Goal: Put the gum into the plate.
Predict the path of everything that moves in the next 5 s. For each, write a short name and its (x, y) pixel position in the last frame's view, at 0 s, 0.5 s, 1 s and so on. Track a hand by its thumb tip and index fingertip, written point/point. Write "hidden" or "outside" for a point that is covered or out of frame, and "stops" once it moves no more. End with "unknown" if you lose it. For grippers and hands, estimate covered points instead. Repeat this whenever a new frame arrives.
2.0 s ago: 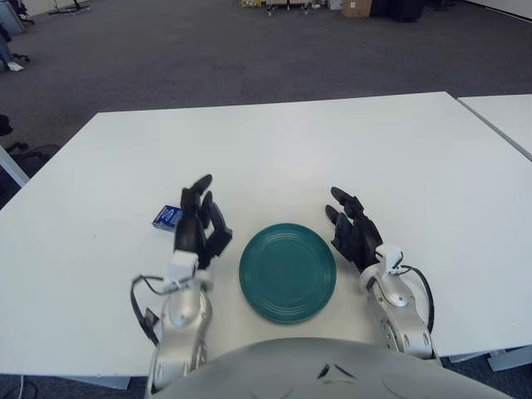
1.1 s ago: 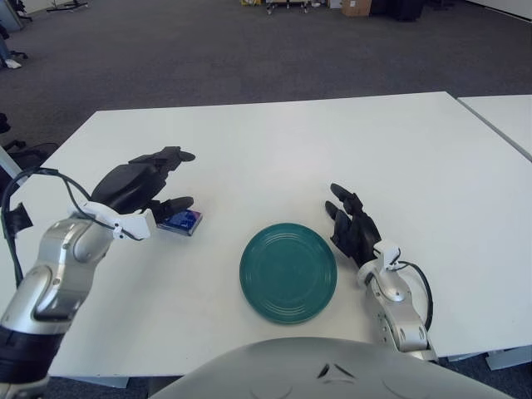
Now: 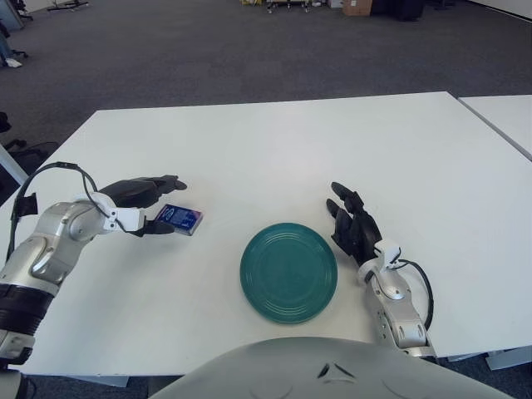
blue and pink gum pack: (179, 219) (179, 219) (179, 219) (180, 218) (180, 218) (170, 215) hidden hidden hidden hidden (151, 225)
left robot hand: (173, 229)/(185, 186) (173, 230)/(184, 187) (185, 233)/(195, 194) (194, 231)/(198, 199) (197, 228)/(203, 199) (190, 219)/(204, 201) (180, 216)/(199, 208) (180, 219)/(196, 217) (180, 220)/(194, 220) (180, 220)/(194, 220) (175, 209)/(190, 207)
right robot hand: (341, 209)/(332, 184) (341, 209)/(333, 183) (342, 209)/(333, 183) (343, 209)/(335, 183) (345, 209)/(337, 183) (350, 208)/(339, 183) (350, 207)/(338, 182) (351, 205)/(339, 181) stops

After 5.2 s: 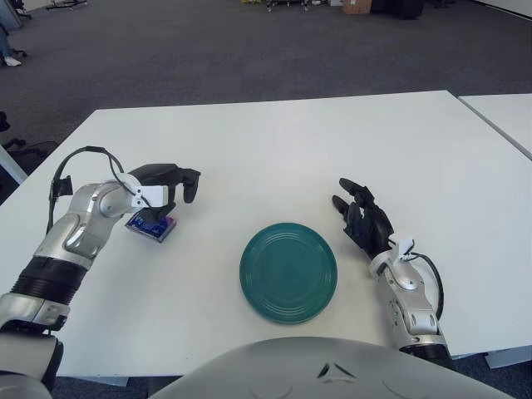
left robot hand: (174, 204)/(188, 201) (175, 198)/(190, 195) (178, 192)/(192, 189) (171, 219)/(188, 196) (164, 242)/(184, 200) (156, 250)/(180, 196) (149, 257)/(173, 201) (148, 258)/(169, 204) (145, 256)/(164, 207) (148, 253)/(165, 210) (151, 249)/(169, 213)
right robot hand: (353, 203)/(341, 180) (353, 202)/(341, 179) (353, 202)/(341, 179) (354, 202)/(341, 180) (354, 203)/(341, 180) (353, 202)/(341, 180) (357, 201)/(343, 180) (357, 200)/(343, 180) (359, 201)/(345, 180) (367, 201)/(353, 179) (380, 201)/(363, 181)

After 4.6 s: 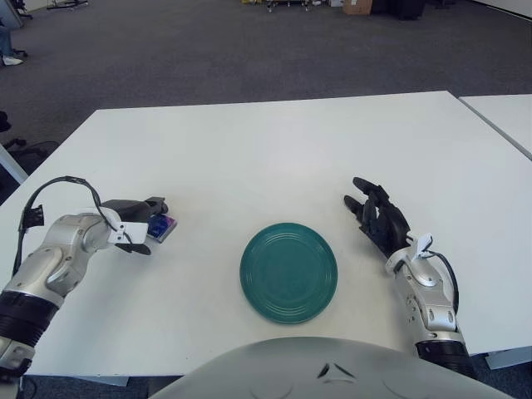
blue and pink gum pack: (151, 225) (149, 227) (150, 228) (132, 223) (132, 224) (135, 227) (153, 212) (198, 211) (221, 218) stops
left robot hand: (150, 253)/(165, 211) (151, 248)/(170, 214) (151, 247)/(172, 214) (141, 231)/(155, 209) (141, 233)/(155, 214) (137, 239)/(154, 217) (136, 222)/(155, 198) (149, 201)/(170, 183) (176, 196)/(197, 185) (196, 196)/(218, 187) (202, 198)/(222, 190)
right robot hand: (369, 200)/(354, 179) (382, 201)/(365, 181) (398, 204)/(379, 185) (396, 203)/(377, 185) (396, 201)/(378, 183) (395, 201)/(378, 182) (393, 200)/(376, 182) (391, 199)/(374, 181) (386, 200)/(370, 182) (381, 201)/(365, 183) (380, 202)/(364, 184)

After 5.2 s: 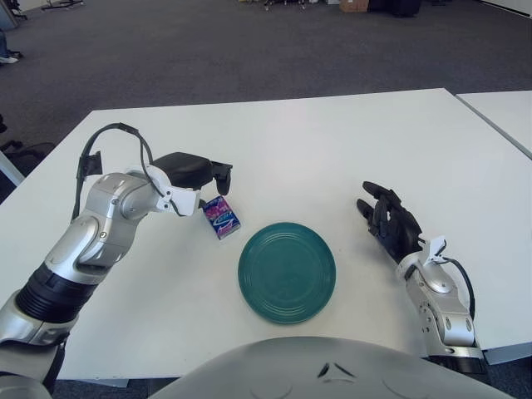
left robot hand: (205, 203)/(223, 194) (201, 220)/(227, 184) (209, 239)/(240, 187) (210, 243)/(244, 187) (214, 248)/(250, 194) (215, 252)/(253, 207) (214, 250)/(251, 211) (213, 246)/(245, 212) (212, 240)/(241, 210) (209, 235)/(237, 206) (212, 230)/(239, 204)
right robot hand: (380, 201)/(364, 184) (382, 202)/(366, 184) (382, 203)/(366, 185) (381, 203)/(365, 185) (380, 203)/(364, 186) (381, 206)/(365, 187) (384, 208)/(367, 190) (387, 210)/(370, 191) (390, 212)/(373, 192) (394, 215)/(377, 193) (400, 218)/(382, 195)

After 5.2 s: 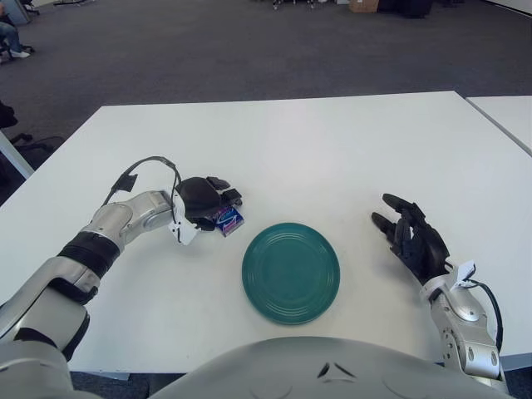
blue and pink gum pack: (224, 215) (225, 215) (226, 215) (229, 212) (227, 214) (224, 213) (209, 210) (214, 198) (222, 203) (230, 208) (246, 219)
left robot hand: (213, 229)/(239, 204) (214, 229)/(244, 206) (215, 229)/(249, 208) (220, 221)/(249, 207) (219, 219)/(244, 213) (214, 219)/(240, 212) (198, 217)/(225, 207) (202, 210)/(232, 190) (210, 216)/(242, 194) (218, 222)/(252, 198) (234, 233)/(268, 210)
right robot hand: (402, 219)/(384, 196) (411, 221)/(392, 197) (421, 223)/(399, 198) (425, 223)/(400, 198) (426, 223)/(400, 198) (424, 223)/(398, 198) (420, 222)/(395, 198) (414, 222)/(390, 199) (411, 221)/(388, 199) (407, 220)/(385, 198) (404, 220)/(382, 198)

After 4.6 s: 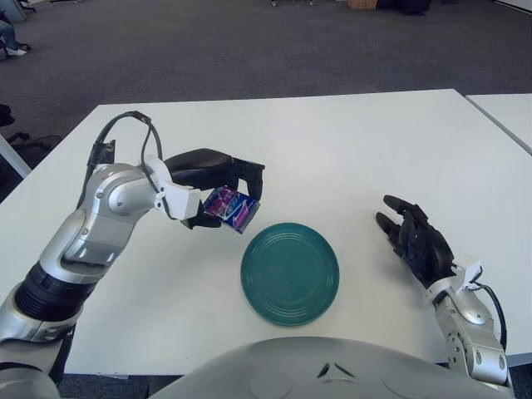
blue and pink gum pack: (231, 209) (250, 222) (268, 235) (287, 248) (288, 263) (293, 269) stops
left robot hand: (219, 224)/(254, 199) (238, 236)/(272, 213) (256, 247)/(289, 227) (274, 259)/(307, 242) (277, 273)/(308, 258) (281, 277)/(315, 255) (288, 286)/(321, 248) (275, 256)/(322, 233) (310, 219)/(298, 167) (218, 212)/(194, 191) (202, 227)/(198, 210)
right robot hand: (407, 219)/(385, 198) (403, 220)/(382, 198) (399, 221)/(378, 198) (396, 221)/(375, 199) (393, 221)/(373, 198) (392, 222)/(372, 198) (391, 223)/(371, 198) (391, 223)/(371, 198) (390, 221)/(370, 198) (380, 219)/(358, 197) (369, 217)/(348, 196)

